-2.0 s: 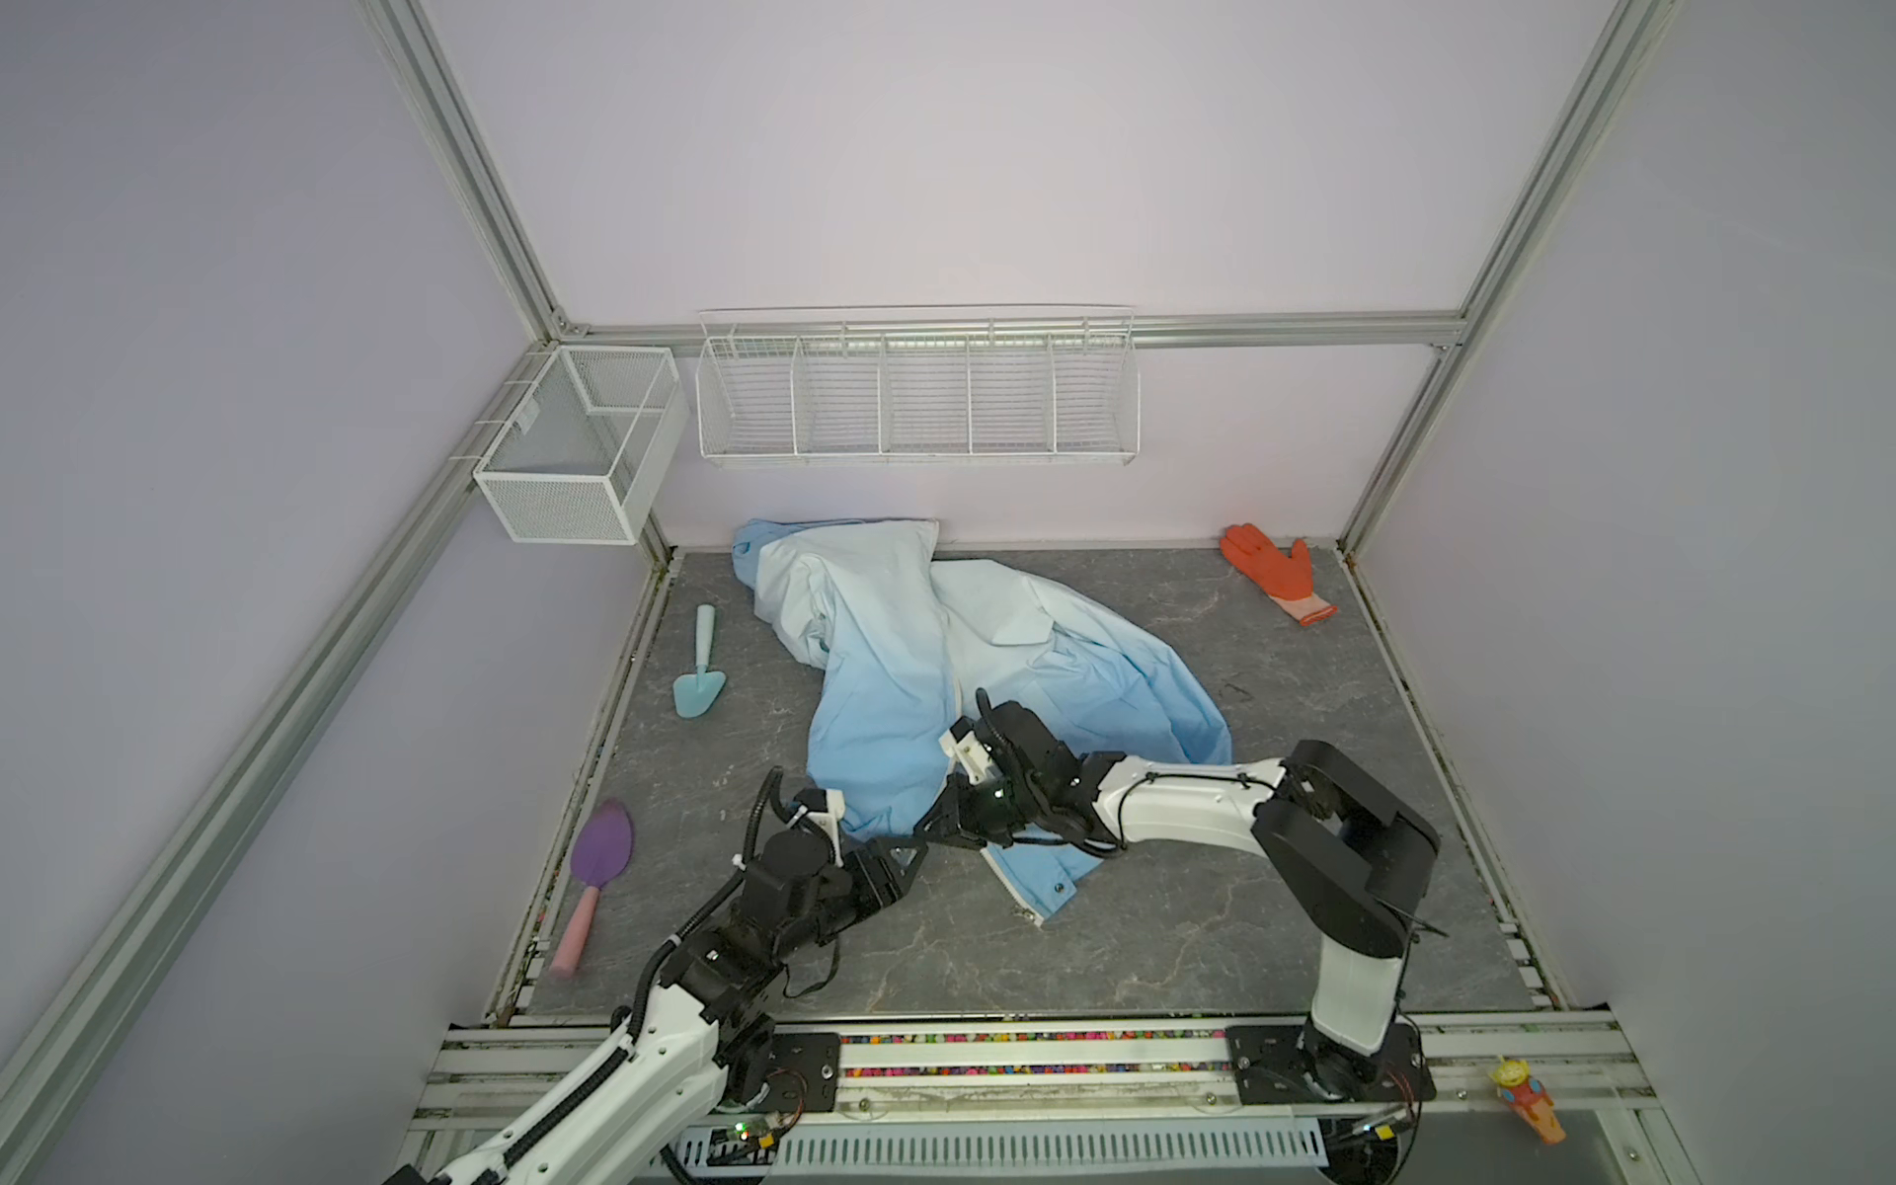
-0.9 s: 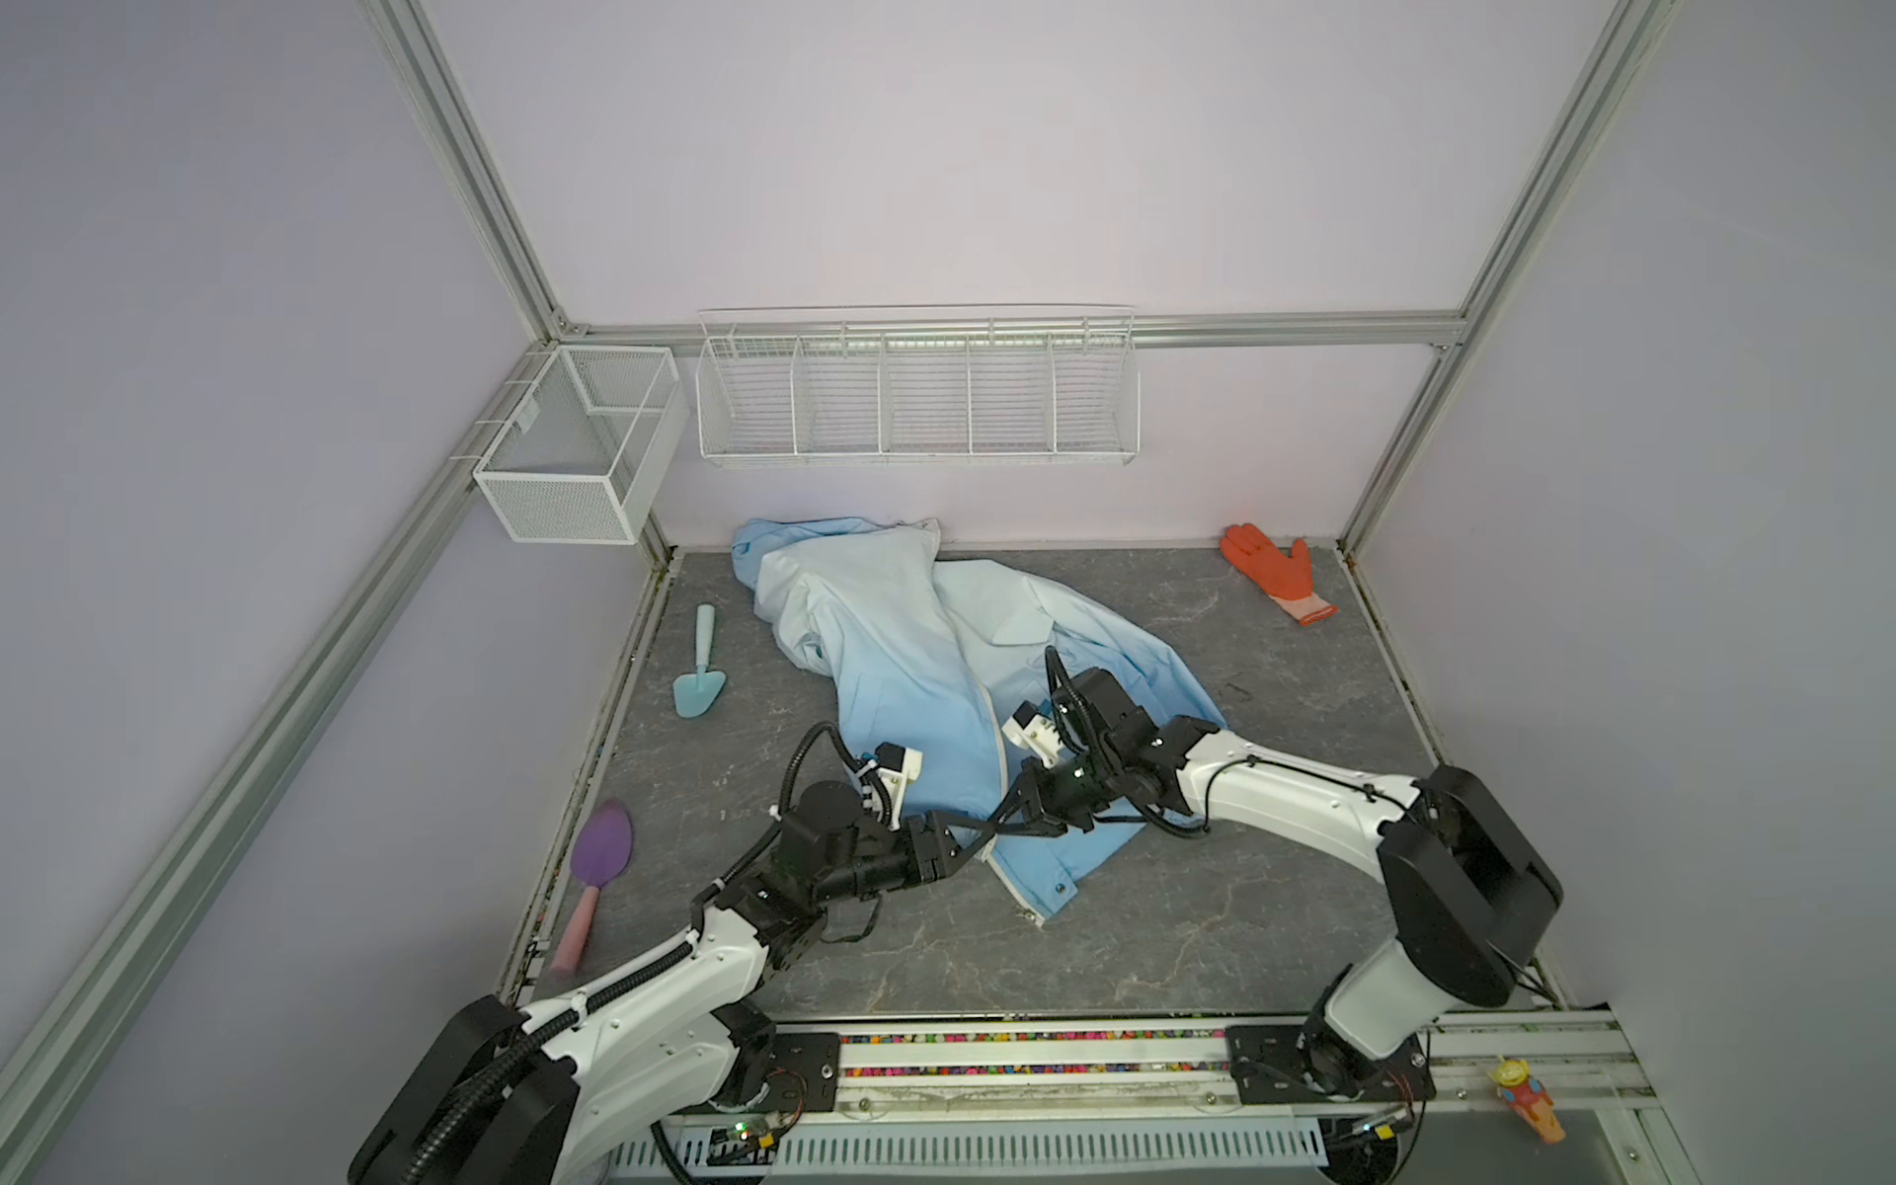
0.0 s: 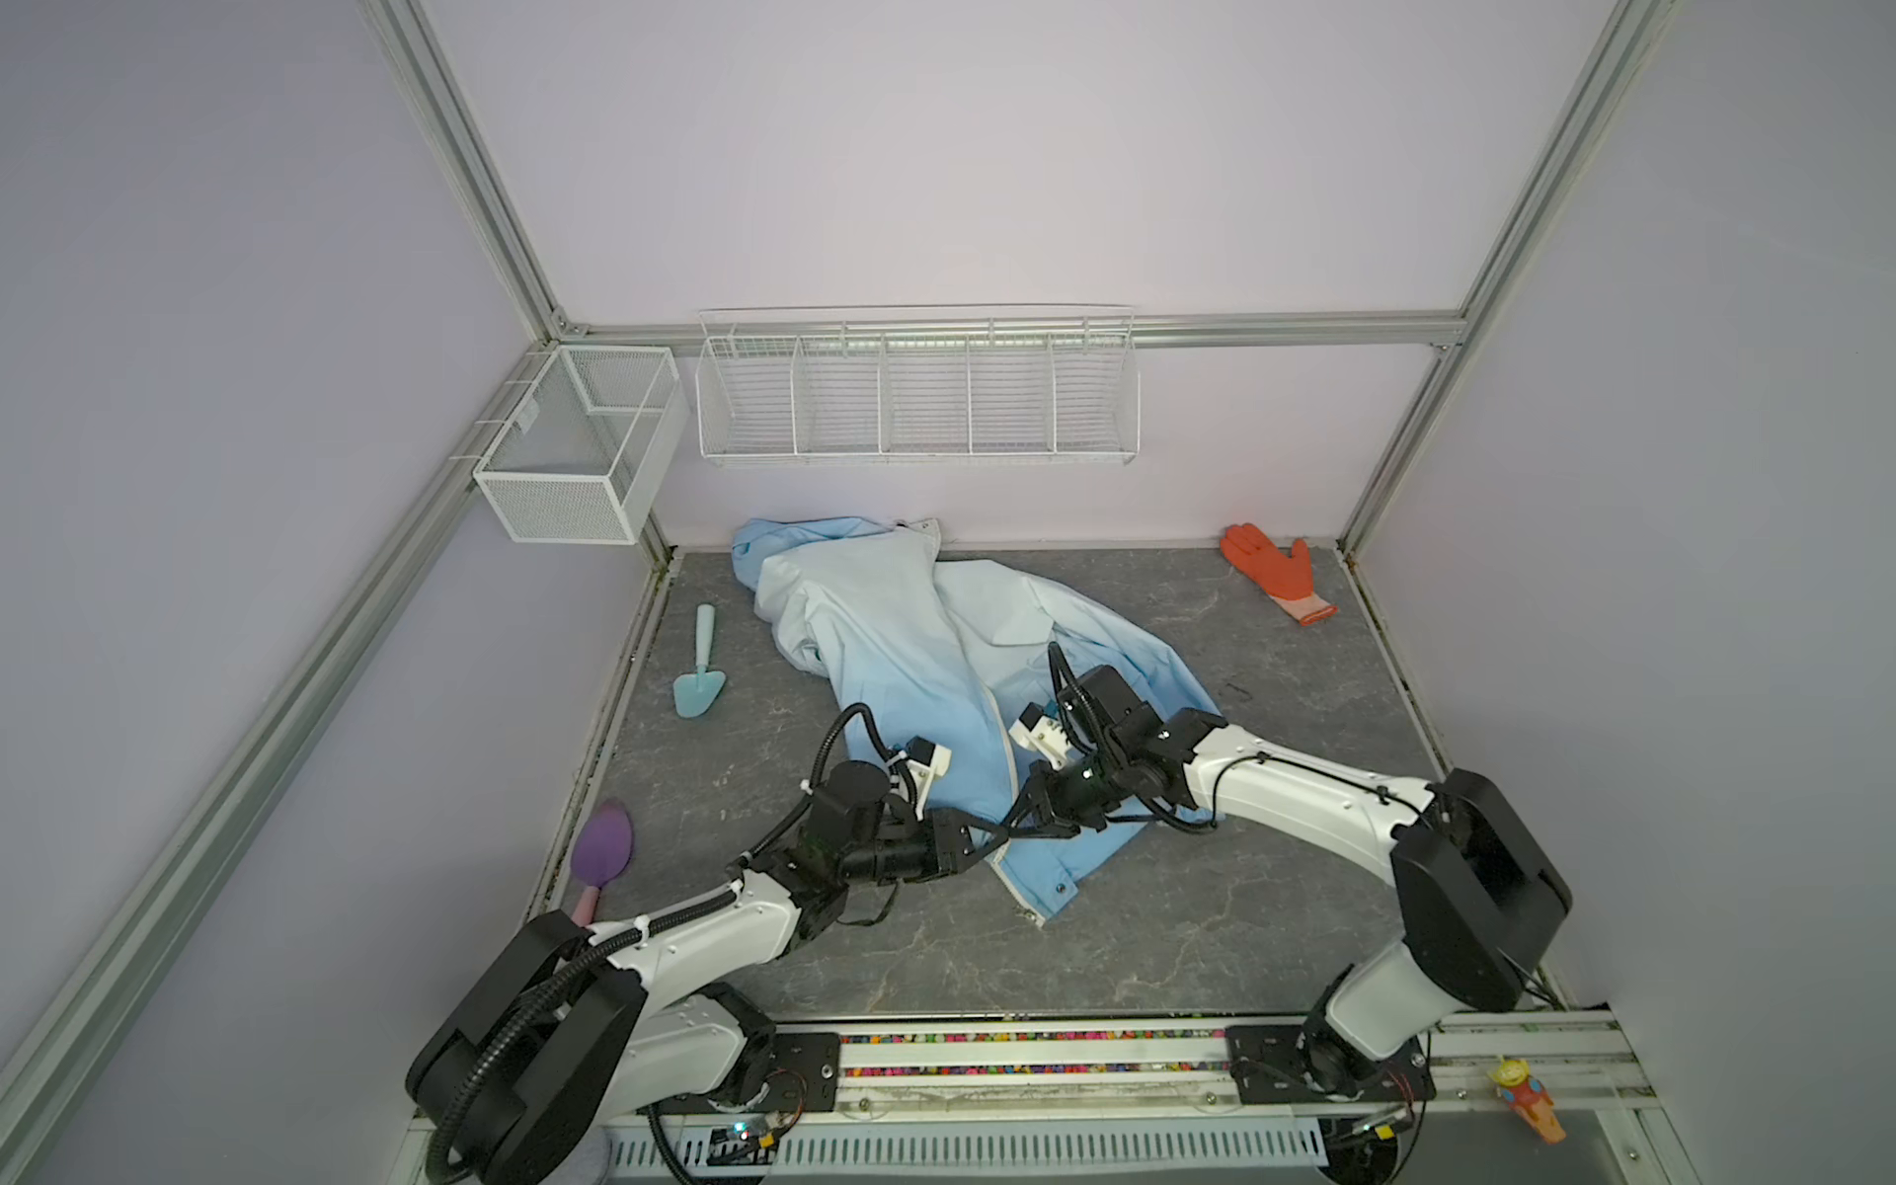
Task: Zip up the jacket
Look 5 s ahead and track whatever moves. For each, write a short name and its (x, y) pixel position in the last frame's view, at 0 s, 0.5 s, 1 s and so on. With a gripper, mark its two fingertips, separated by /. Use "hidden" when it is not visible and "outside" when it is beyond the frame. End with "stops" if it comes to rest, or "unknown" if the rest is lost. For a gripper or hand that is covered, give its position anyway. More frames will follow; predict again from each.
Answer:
robot's left gripper: (996, 841)/(1006, 838) (999, 845)/(1006, 843) (999, 853)/(1006, 851) (993, 850)/(1008, 846) (993, 844)/(1004, 841) (1000, 846)/(1002, 845) (986, 836)/(989, 835) (964, 836)/(966, 835) (988, 862)/(991, 861) (1005, 835)/(1007, 834) (983, 823)/(986, 822)
robot's right gripper: (1001, 833)/(1003, 833) (1003, 832)/(1006, 833) (1004, 828)/(1006, 829) (1005, 826)/(1007, 826) (1005, 825)/(1008, 826) (1004, 825)/(1010, 826) (1059, 767)/(1125, 763) (1107, 838)/(1166, 842) (1093, 877)/(1148, 891) (1055, 866)/(1108, 875) (1052, 869)/(1073, 872)

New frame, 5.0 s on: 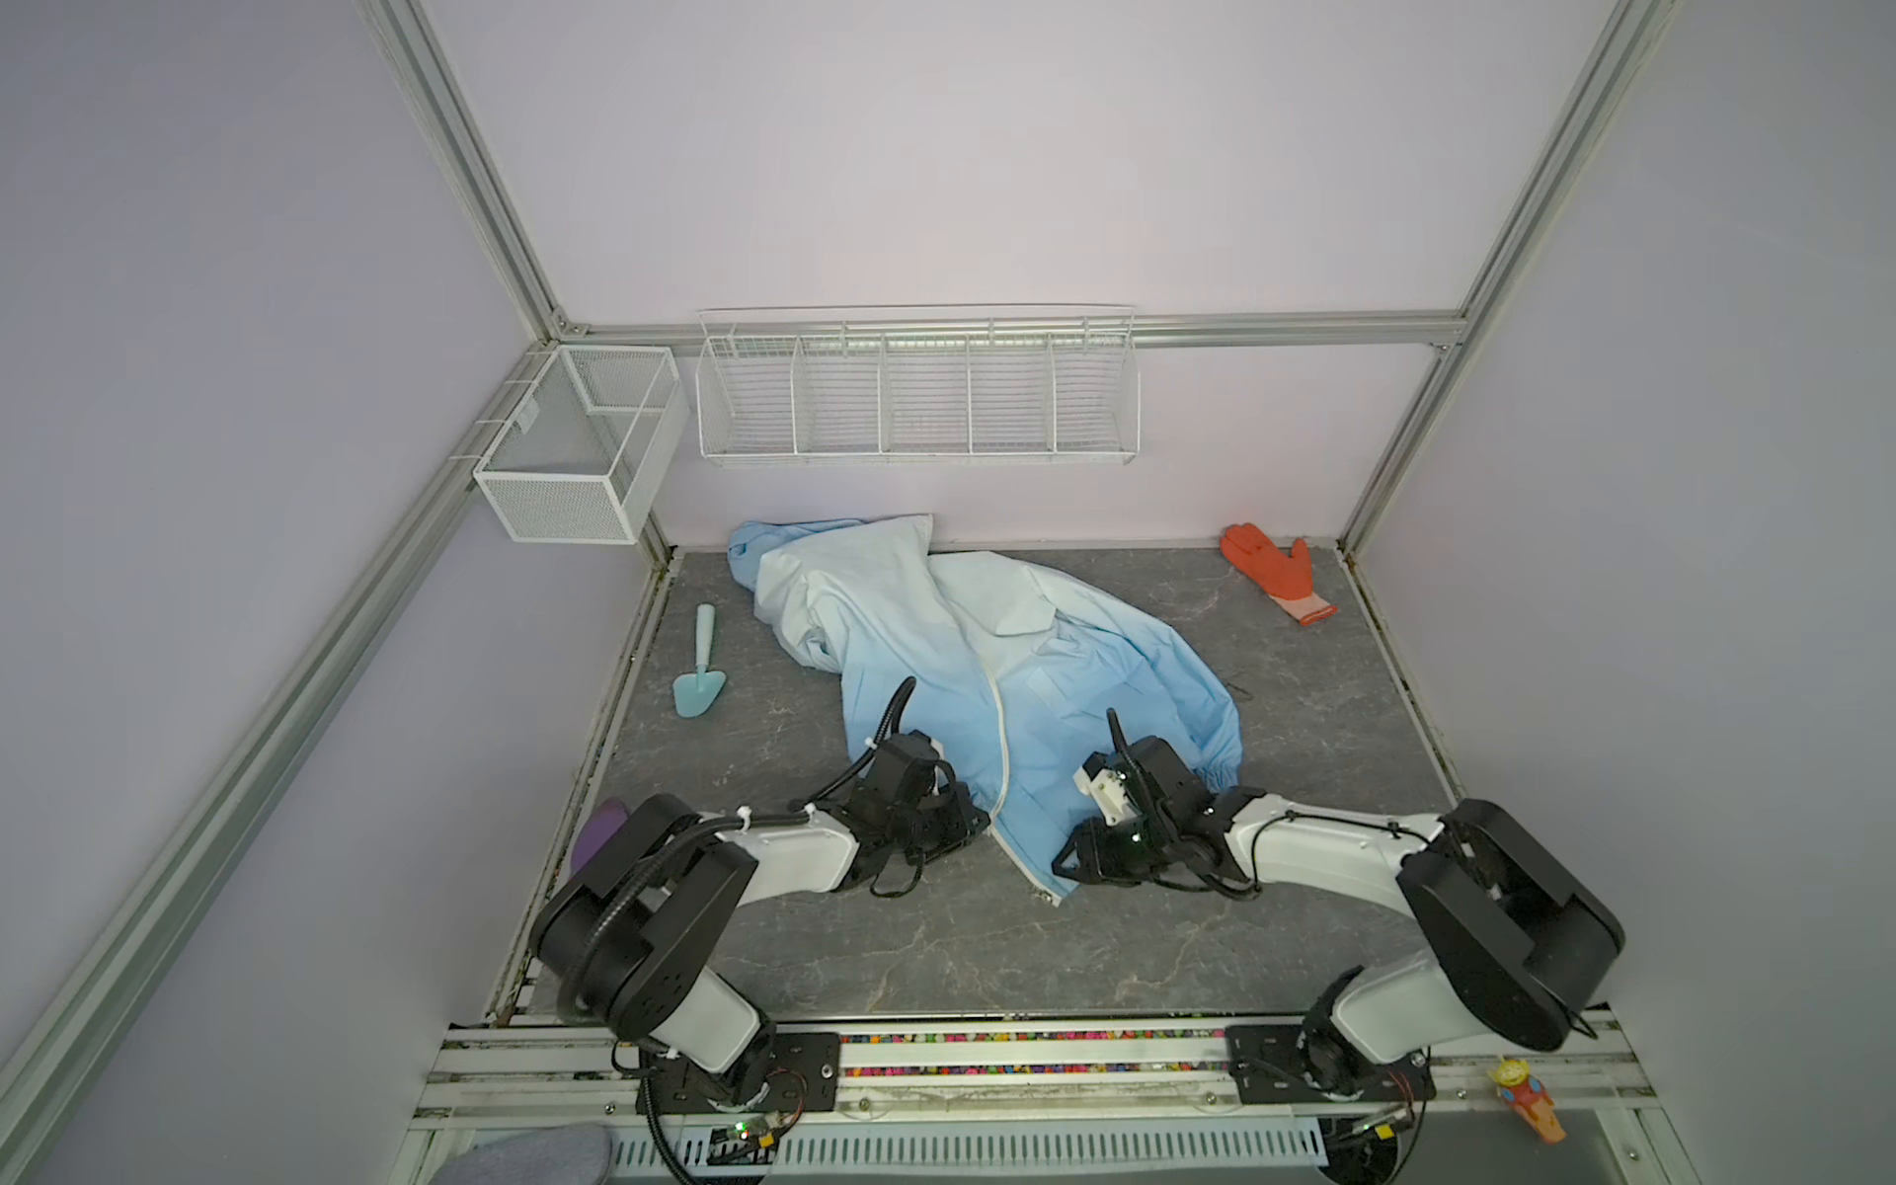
robot's left gripper: (983, 823)/(986, 822) (956, 850)/(958, 849) (975, 839)/(978, 837) stops
robot's right gripper: (1052, 869)/(1073, 871) (994, 902)/(1004, 903) (987, 893)/(1032, 897) (1065, 825)/(1117, 839) (1025, 821)/(1067, 824) (992, 856)/(1026, 849) (977, 875)/(1001, 868) (978, 879)/(993, 875) (984, 884)/(991, 882) stops

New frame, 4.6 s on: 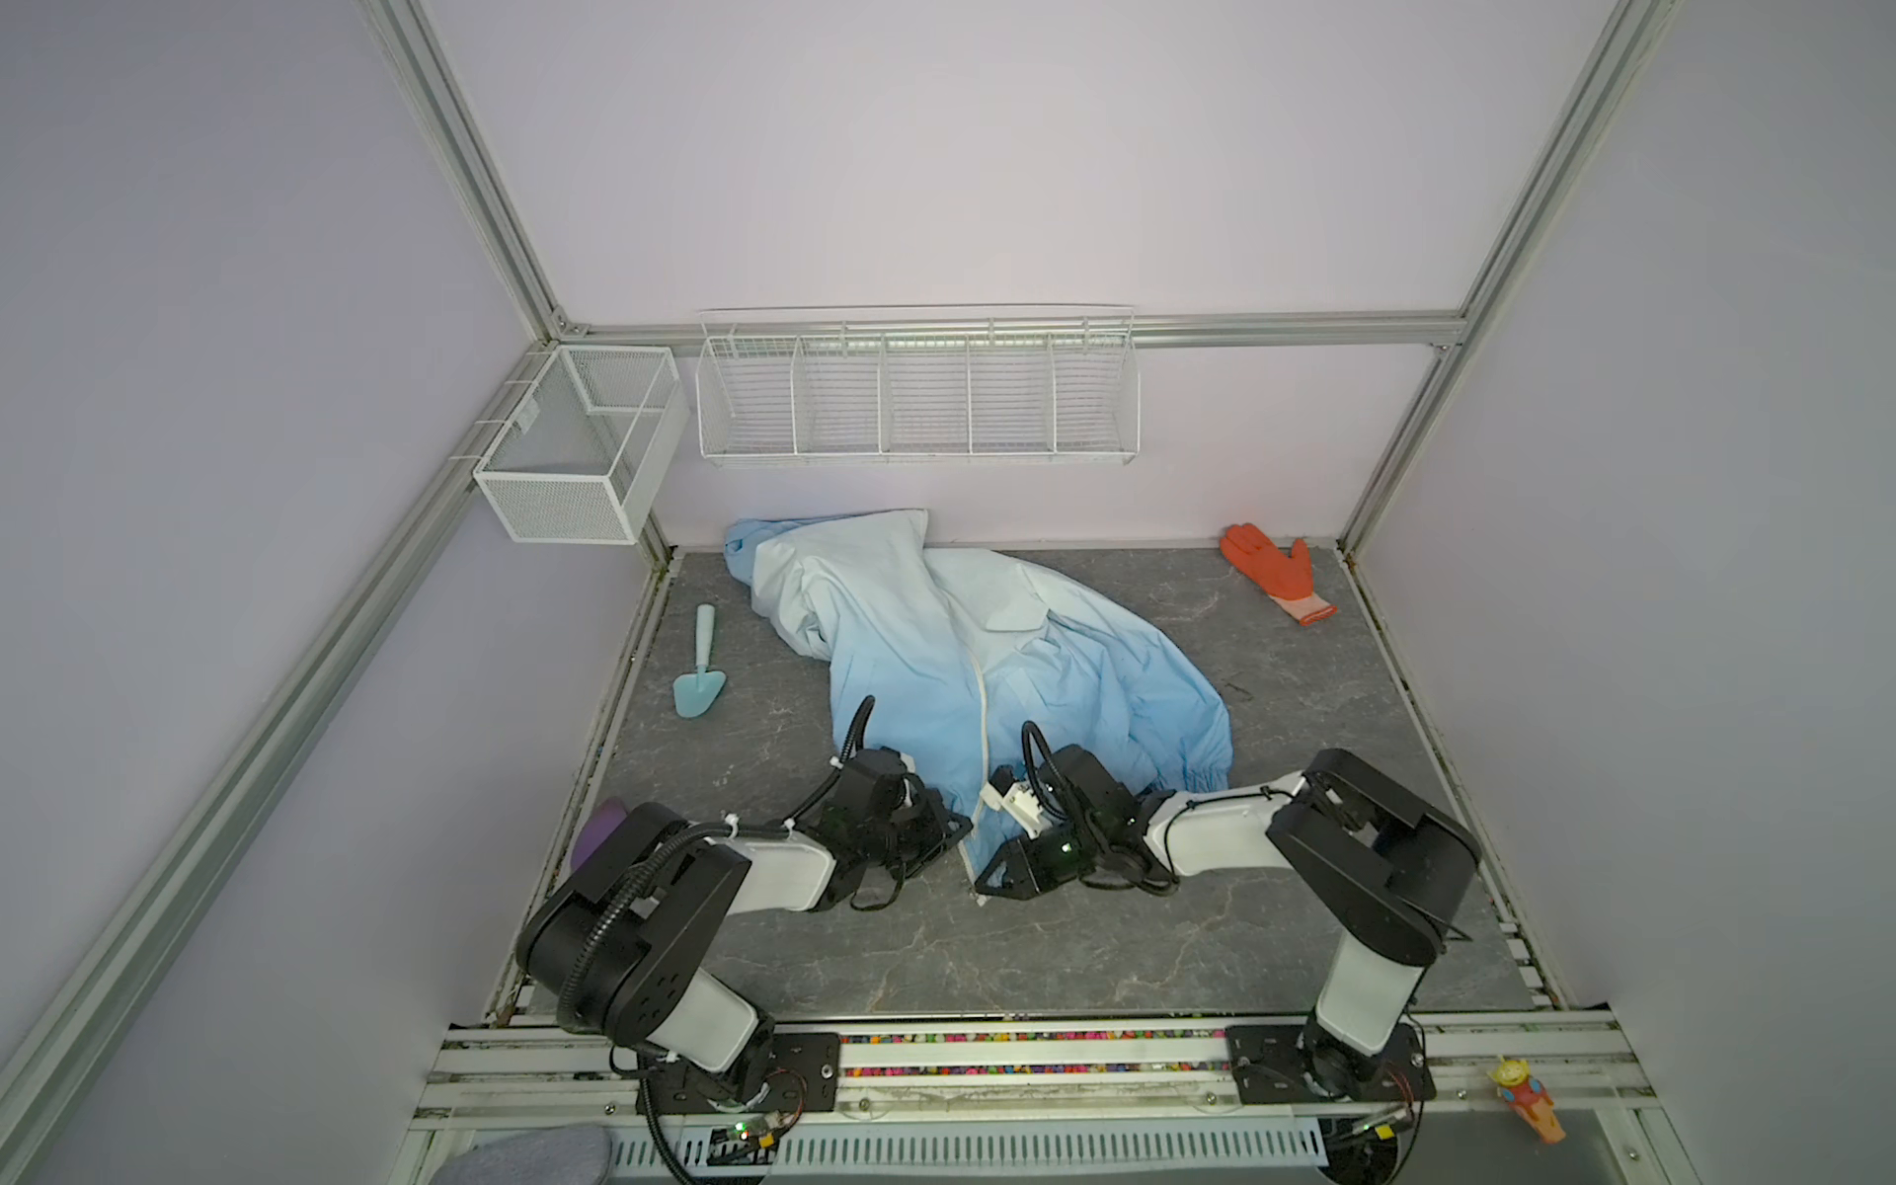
robot's left gripper: (963, 832)/(966, 830) (961, 832)/(963, 830) (913, 794)/(915, 792) (896, 721)/(899, 719) (888, 721)/(891, 720) (853, 677)/(857, 676) (852, 663)/(855, 663) (894, 611)/(896, 611) (921, 604)/(922, 604) stops
robot's right gripper: (978, 893)/(986, 890) (980, 893)/(983, 892) (1009, 867)/(1013, 866) (1016, 711)/(1020, 709) (1000, 693)/(1003, 690) (992, 658)/(994, 655) (996, 648)/(998, 646) (970, 622)/(970, 622) stops

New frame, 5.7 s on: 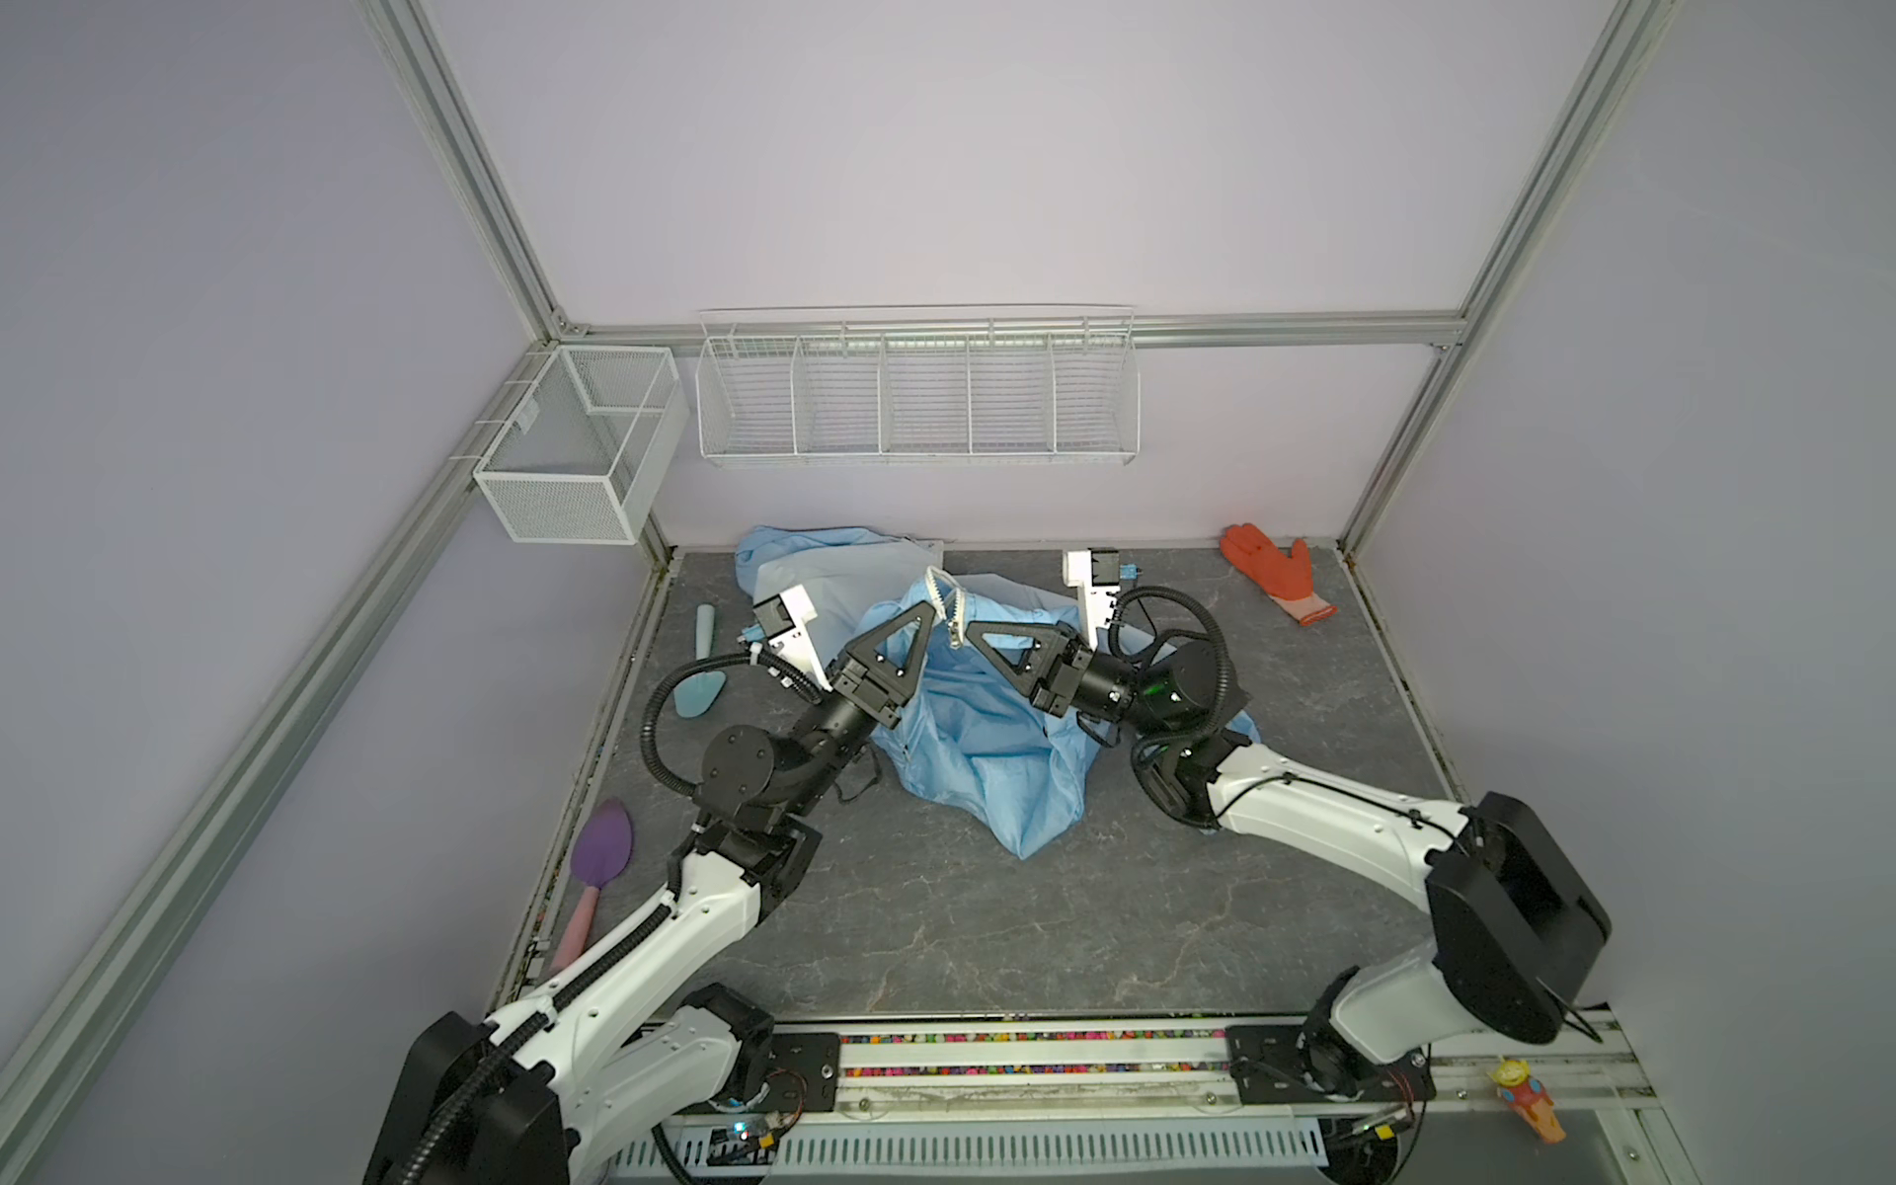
robot's left gripper: (928, 609)/(929, 609) (931, 613)/(931, 613) (933, 617)/(934, 618) (942, 627)/(943, 627) (945, 636)/(946, 636) (956, 645)/(957, 645) (972, 651)/(973, 651) (1002, 681)/(1003, 680) (1012, 708)/(1012, 706) (1018, 718)/(1019, 716) (1040, 725)/(1041, 723)
robot's right gripper: (967, 628)/(967, 627) (967, 628)/(967, 627) (968, 626)/(968, 624) (973, 619)/(973, 617) (973, 618)/(973, 617) (979, 616)/(979, 616) (988, 611)/(988, 611) (1024, 653)/(1026, 656) (1031, 675)/(1033, 678) stops

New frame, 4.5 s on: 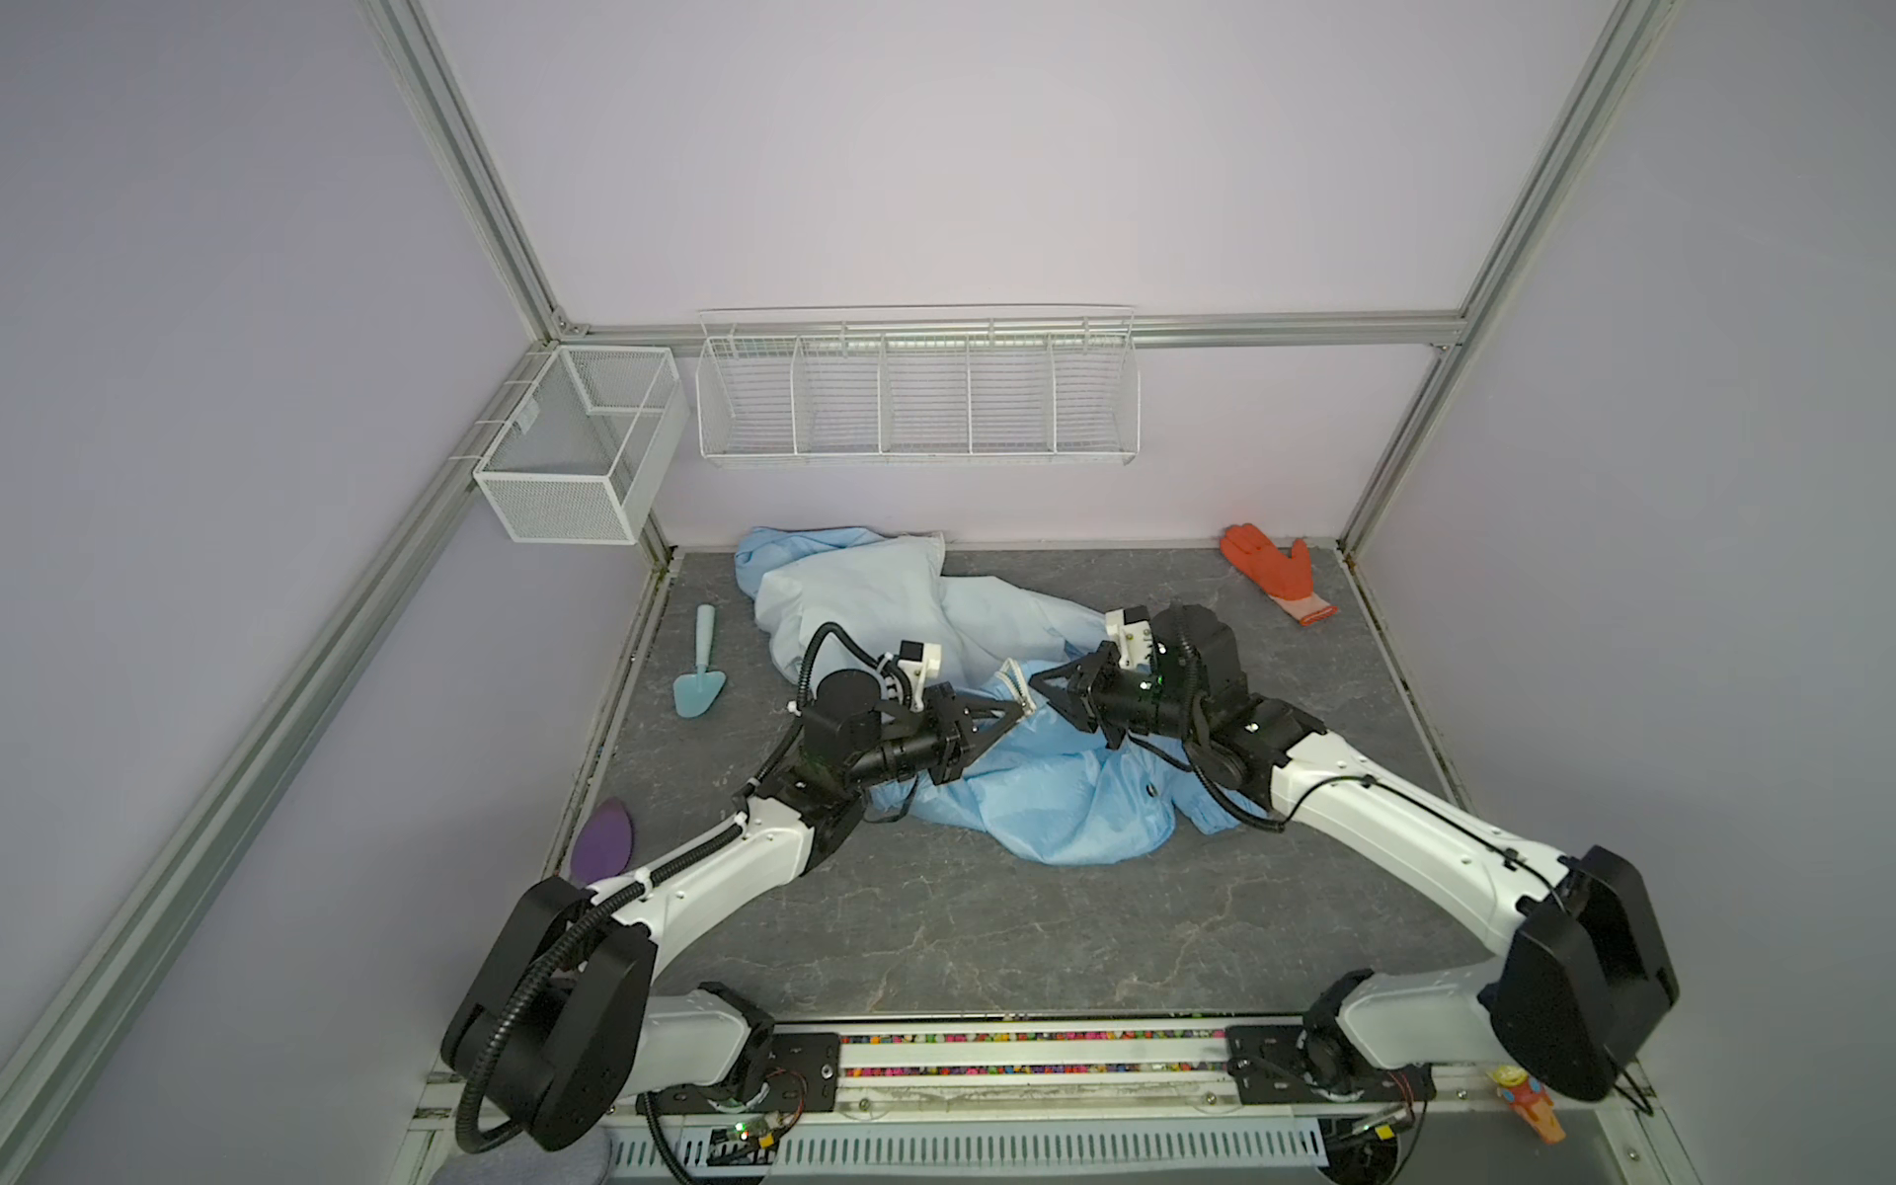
robot's left gripper: (1018, 718)/(1019, 716) (1040, 725)/(1041, 723) (1052, 723)/(1052, 721) (1061, 724)/(1062, 722) (1061, 727)/(1062, 725) (1053, 730)/(1054, 729) (1045, 725)/(1046, 724) (1045, 725)/(1046, 724) (1039, 723)/(1047, 710) (1031, 716)/(1038, 699) (1026, 710)/(1027, 707)
robot's right gripper: (1031, 678)/(1033, 682) (1040, 677)/(1042, 681) (1049, 676)/(1051, 679) (1069, 675)/(1071, 678) (1074, 666)/(1084, 678) (1060, 660)/(1078, 690) (1056, 690)/(1069, 714) (1052, 694)/(1060, 707) (1053, 696)/(1054, 699) stops

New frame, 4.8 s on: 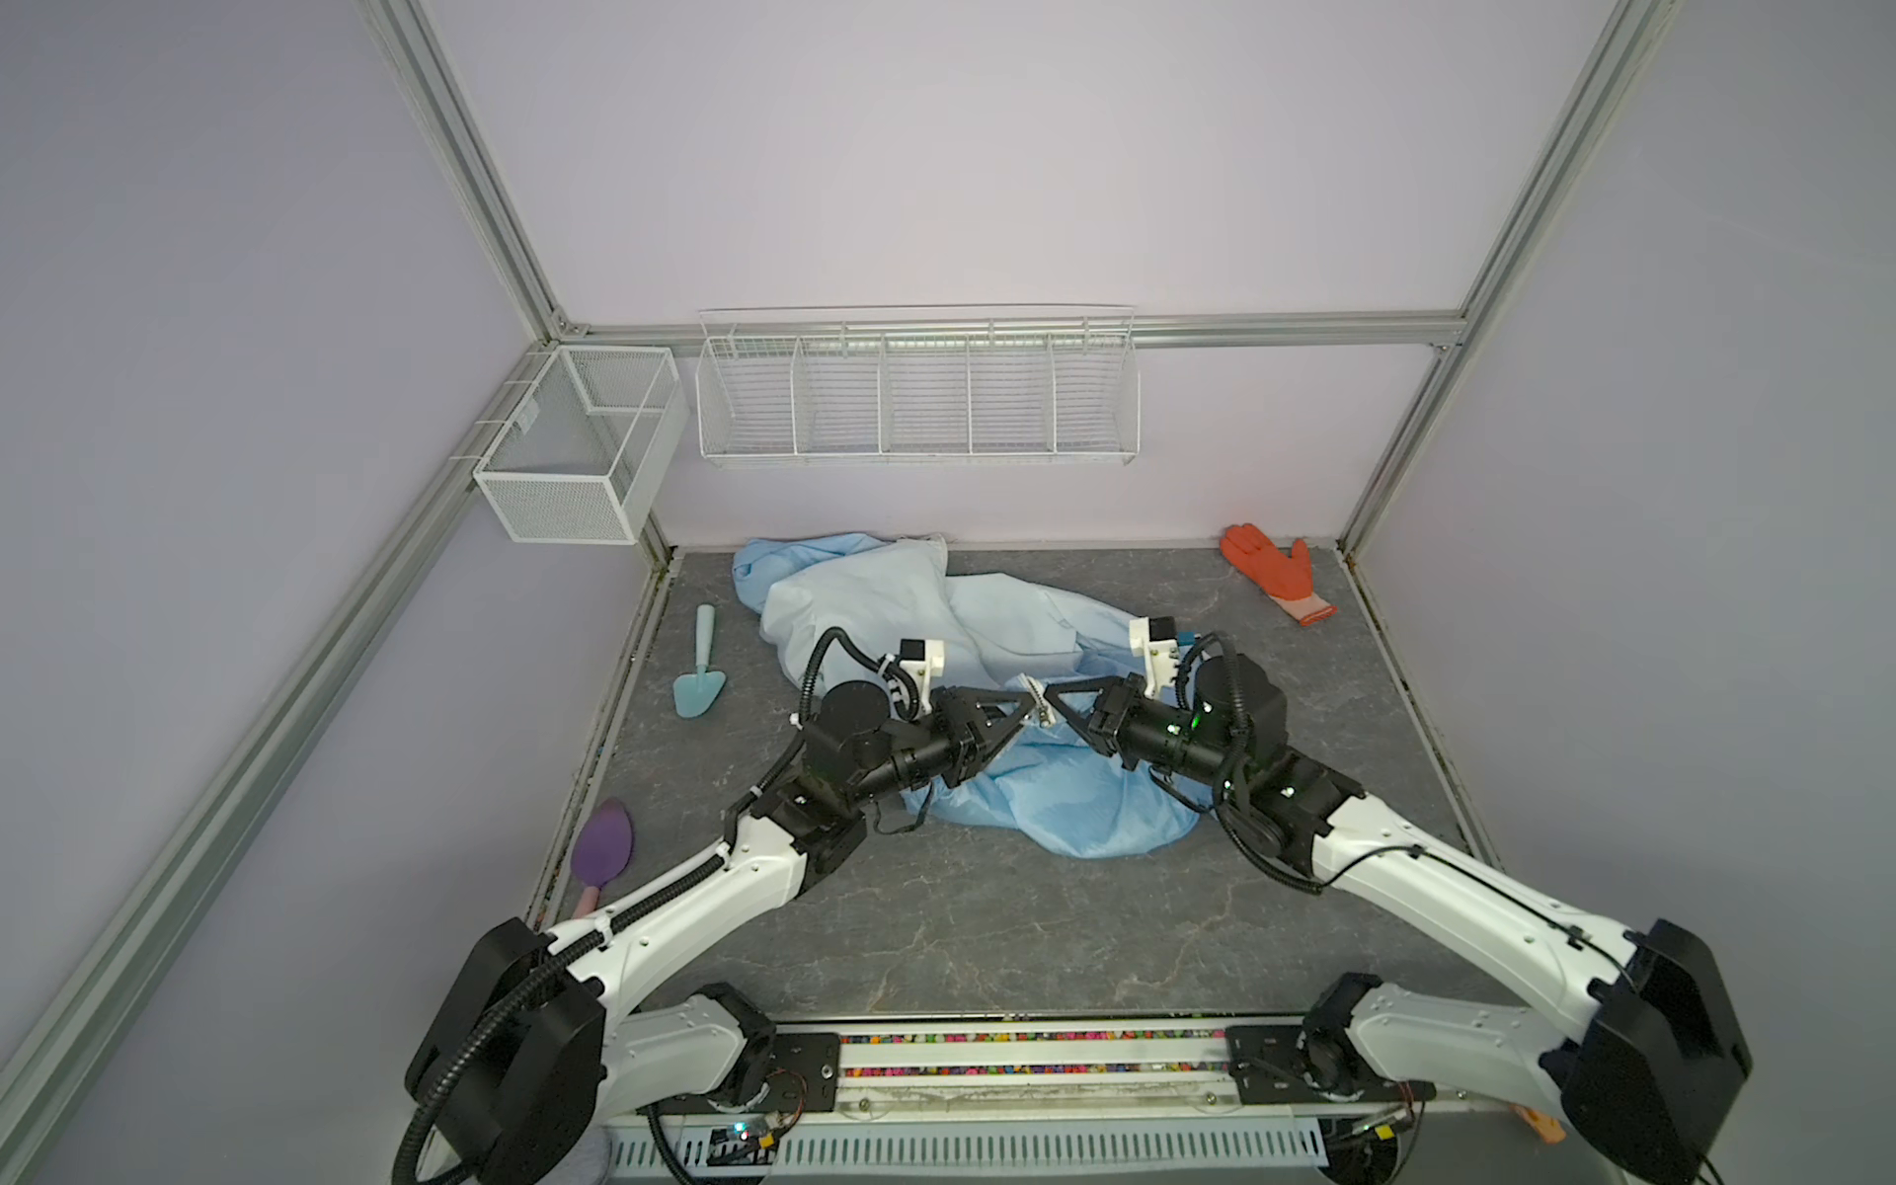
robot's left gripper: (1027, 712)/(1031, 701) (1024, 704)/(1025, 702) (1025, 702)/(1026, 700) (1023, 697)/(1024, 696) (1029, 690)/(1029, 688) (1036, 695)/(1037, 694) (1032, 734)/(1034, 733) (1023, 758)/(1024, 756) (1025, 773)/(1026, 772) stops
robot's right gripper: (1044, 692)/(1045, 694) (1043, 681)/(1044, 684) (1025, 669)/(1025, 671) (1031, 669)/(1032, 671) (1033, 668)/(1034, 670) (1043, 661)/(1043, 663) (1061, 685)/(1081, 707) (1106, 770)/(1153, 770) (1077, 816)/(1112, 776) (1043, 827)/(1067, 782) (1040, 802)/(1056, 773)

